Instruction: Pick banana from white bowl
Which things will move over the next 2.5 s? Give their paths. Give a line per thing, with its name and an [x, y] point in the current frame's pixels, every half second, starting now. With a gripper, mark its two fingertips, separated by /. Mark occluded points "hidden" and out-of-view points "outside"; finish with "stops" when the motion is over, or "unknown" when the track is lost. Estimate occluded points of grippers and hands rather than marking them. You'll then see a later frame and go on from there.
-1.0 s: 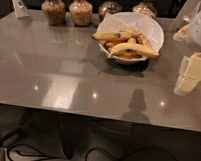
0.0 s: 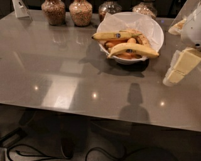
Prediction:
robot gripper: [167, 83]/[170, 31] [151, 72]/[160, 27] [139, 66]/[150, 26] [131, 63]/[141, 31] [126, 60]/[133, 39] [127, 57]/[132, 42]

